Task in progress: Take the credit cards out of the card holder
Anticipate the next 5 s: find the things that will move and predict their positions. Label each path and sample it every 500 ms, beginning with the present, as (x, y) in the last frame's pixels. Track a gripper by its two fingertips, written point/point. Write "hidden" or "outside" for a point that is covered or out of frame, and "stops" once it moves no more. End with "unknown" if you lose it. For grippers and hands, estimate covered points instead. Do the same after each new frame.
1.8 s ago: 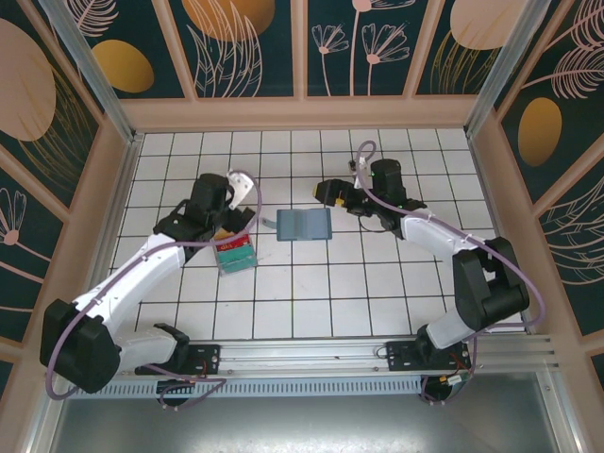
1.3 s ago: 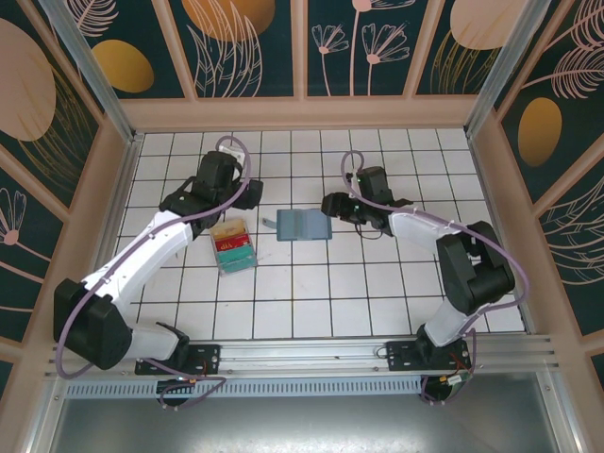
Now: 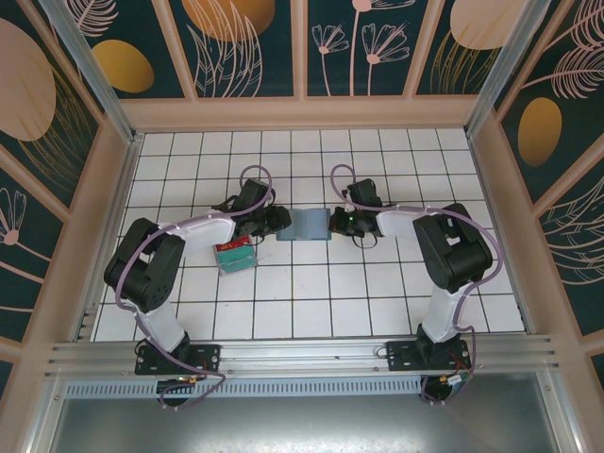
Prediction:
robot's left gripper: (276, 225)/(287, 220) (278, 229)/(289, 225) (286, 229)/(297, 225) (289, 221)/(310, 213) (278, 223)/(298, 216) (279, 217)/(282, 216) (278, 223)/(281, 222) stops
robot's right gripper: (331, 225)/(331, 225) (331, 226)/(331, 226) (331, 226)/(331, 226) (330, 225)/(330, 225) (329, 224)/(331, 225) (316, 210)/(320, 211) (301, 213)/(304, 215) (299, 218)/(302, 220) stops

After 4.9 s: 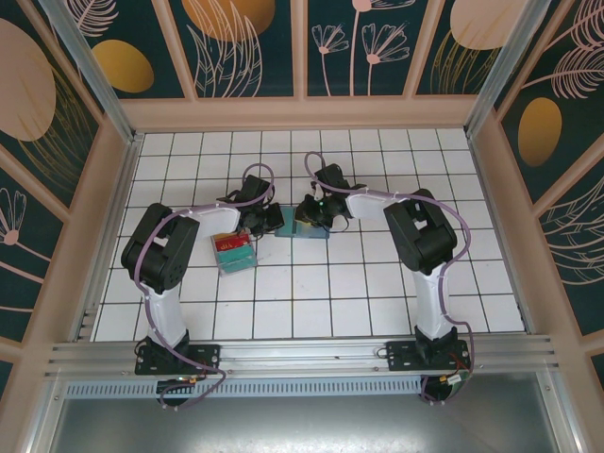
teal card with black stripe: (289, 222) (290, 222) (292, 222) (292, 222) (292, 222) (292, 222) (292, 222) (297, 220) (308, 215) (317, 206) (318, 195)
robot's left gripper: (279, 224)/(281, 223) (280, 223)/(280, 223) (281, 223)/(281, 223) (281, 223)/(281, 223) (279, 224)/(283, 222) (279, 223)/(282, 223) (279, 223)/(280, 223) (279, 223)/(279, 223) (279, 223)/(280, 223) (273, 220)/(284, 215) (288, 196)/(296, 190)
robot's right gripper: (297, 219)/(301, 221) (298, 220)/(299, 220) (304, 221)/(305, 221) (307, 220)/(308, 221) (303, 219)/(307, 222) (300, 222)/(304, 224) (301, 223)/(301, 223) (307, 226)/(307, 226) (317, 225)/(317, 225) (324, 207)/(324, 207) (328, 196)/(328, 196)

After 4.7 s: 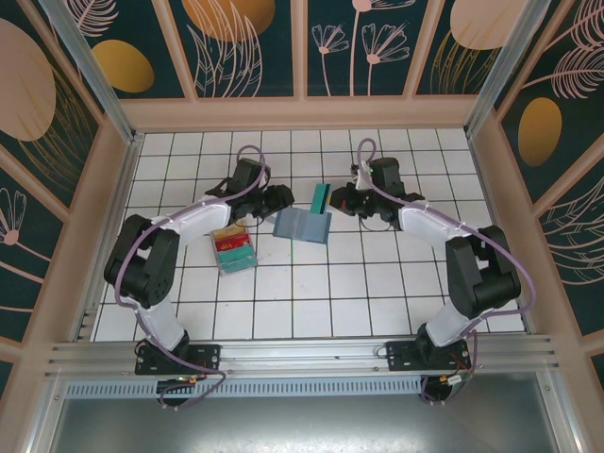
teal card with black stripe: (320, 199) (316, 193) (311, 190) (309, 190) (304, 194) (264, 203) (237, 248) (238, 257) stops
robot's left gripper: (278, 205)/(290, 199) (294, 190)/(300, 185) (299, 187)/(302, 183) (301, 183)/(302, 182) (298, 186)/(298, 186) (261, 189)/(261, 189) (241, 227)/(242, 227) (236, 247)/(236, 248) stops
robot's right gripper: (328, 201)/(328, 201) (326, 195)/(327, 195) (320, 193)/(320, 193) (318, 195)/(319, 195) (315, 190)/(327, 198) (325, 186)/(342, 189) (321, 187)/(341, 187) (321, 187)/(341, 187) (320, 188)/(341, 190) stops

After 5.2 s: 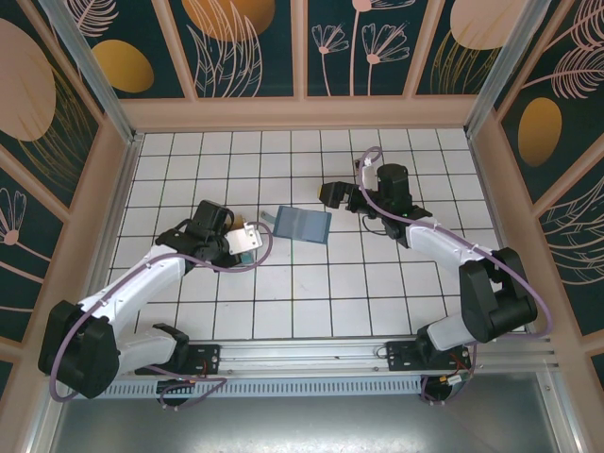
robot's left gripper: (238, 248)/(238, 249) (238, 249)/(238, 250) (238, 255)/(238, 255) (235, 246)/(237, 253) (237, 207)/(248, 218) (226, 177)/(258, 185) (257, 199)/(280, 194) (275, 224)/(294, 216) (287, 226)/(306, 218) (284, 216)/(305, 209) (220, 184)/(250, 170)
robot's right gripper: (319, 190)/(340, 193) (319, 190)/(340, 193) (319, 190)/(340, 193) (319, 190)/(339, 193) (317, 190)/(339, 196) (326, 201)/(334, 204) (328, 223)/(328, 224) (328, 227)/(328, 227) (327, 227)/(328, 227) (328, 226)/(328, 226) (339, 193)/(358, 198)

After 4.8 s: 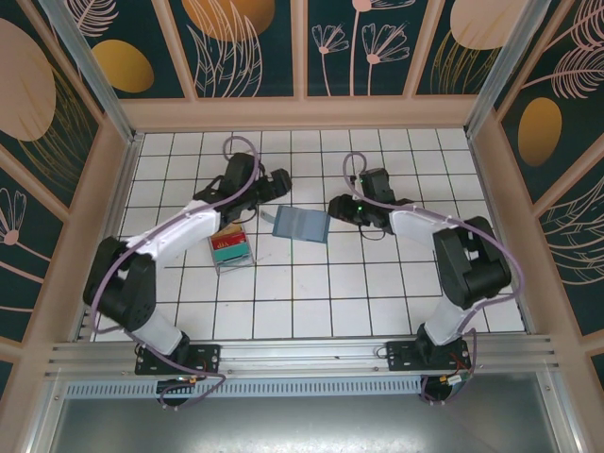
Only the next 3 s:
robot's left gripper: (258, 190)/(284, 180) (179, 203)/(210, 186) (139, 232)/(170, 213) (136, 221)/(166, 204) (143, 216)/(175, 202) (158, 211)/(192, 204) (162, 208)/(195, 202)
robot's right gripper: (330, 209)/(340, 212) (363, 183)/(391, 192) (402, 195)/(434, 204) (419, 204)/(450, 214) (412, 194)/(442, 201) (406, 203)/(437, 208) (406, 203)/(437, 207)

